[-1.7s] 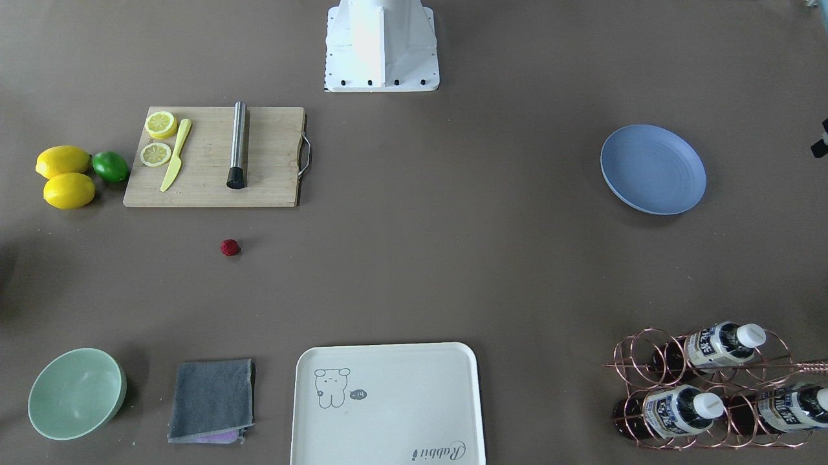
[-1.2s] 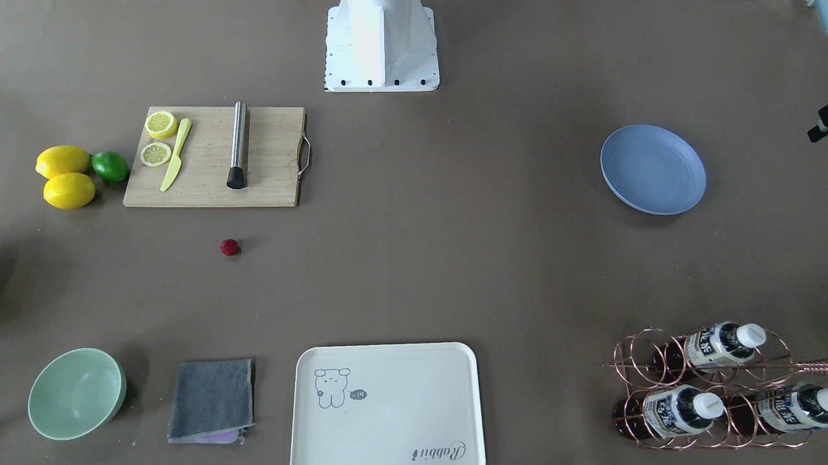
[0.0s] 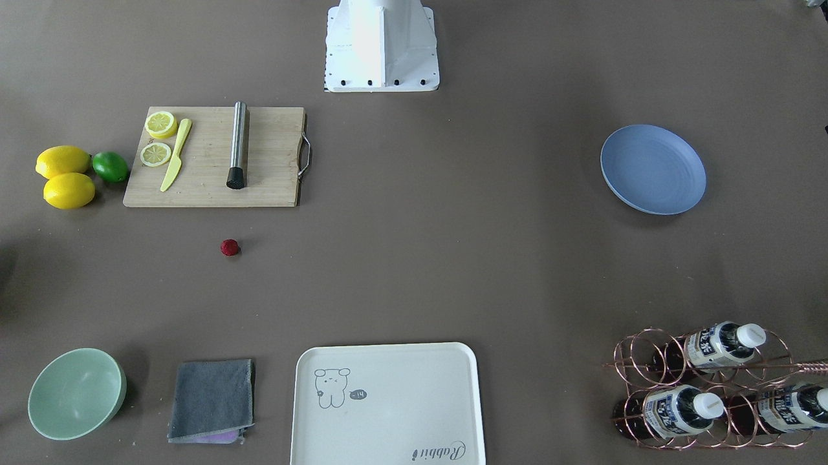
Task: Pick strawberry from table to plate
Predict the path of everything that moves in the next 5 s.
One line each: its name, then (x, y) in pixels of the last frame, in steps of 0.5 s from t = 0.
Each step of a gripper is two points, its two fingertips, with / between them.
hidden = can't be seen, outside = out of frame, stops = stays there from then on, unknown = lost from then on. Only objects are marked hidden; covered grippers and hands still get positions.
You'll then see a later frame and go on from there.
blue plate: (653, 169) (653, 169) (653, 169) (653, 169) (653, 169) (653, 169) (653, 169) (651, 169) (643, 170) (591, 176) (519, 185)
robot's left gripper: outside outside outside/(825, 133) outside/(785, 152) (779, 174)/(740, 171) (737, 184)/(703, 181) (719, 186)/(687, 183) (700, 184)/(674, 180) (687, 182)/(679, 180) (667, 172)/(665, 172) (587, 184)/(586, 184)

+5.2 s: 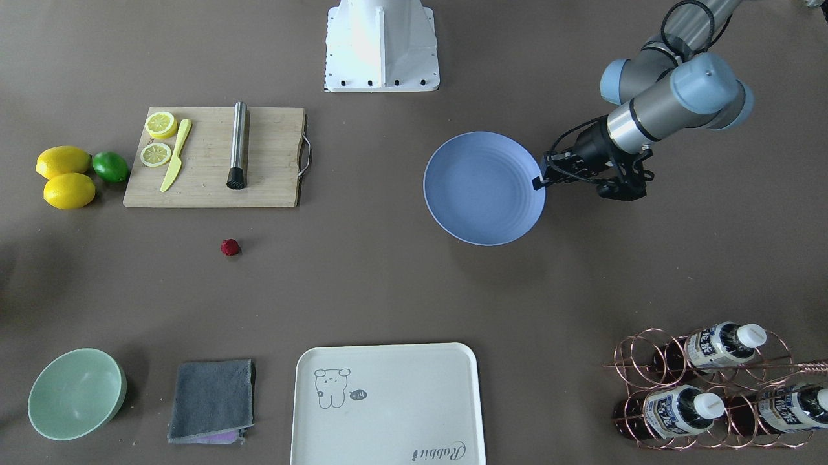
blue plate: (484, 189) (439, 196) (394, 203) (384, 212) stops
red strawberry: (229, 247) (229, 247) (229, 247) (229, 247) (229, 247) (229, 247) (233, 246) (244, 245) (256, 244) (306, 228) (342, 216)
robot's left gripper: (533, 188)/(531, 188) (465, 191)/(464, 191) (440, 196)/(438, 196) (435, 206)/(433, 206) (434, 206)/(432, 206) (445, 205)/(422, 205) (445, 205)/(422, 205) (447, 205)/(424, 205) (488, 208)/(465, 208) (577, 219)/(554, 218) (641, 216)/(618, 212)
robot's right gripper: outside (88, 190)/(34, 198) (180, 203)/(128, 211) (226, 232)/(179, 239) (244, 239)/(201, 244) (247, 242)/(205, 247) (248, 244)/(213, 248) (241, 247)/(225, 249) (267, 244)/(251, 247) (341, 220)/(325, 222) (381, 212)/(366, 213)

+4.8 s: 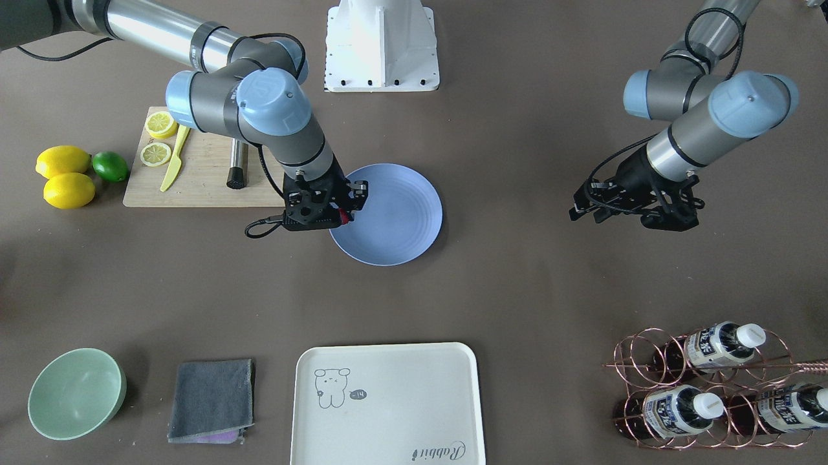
red strawberry: (342, 216) hidden hidden hidden (382, 205) stops
robot's left gripper: (629, 218)/(607, 214) (648, 213)/(625, 209) (649, 211)/(624, 206) (650, 209)/(624, 205) (687, 208)/(657, 202) (808, 199)/(769, 190) outside outside outside outside outside
robot's right gripper: (374, 213)/(359, 214) (386, 210)/(372, 211) (390, 207)/(371, 208) (386, 211)/(341, 213) (254, 222)/(200, 231) (29, 234)/outside outside outside outside outside outside

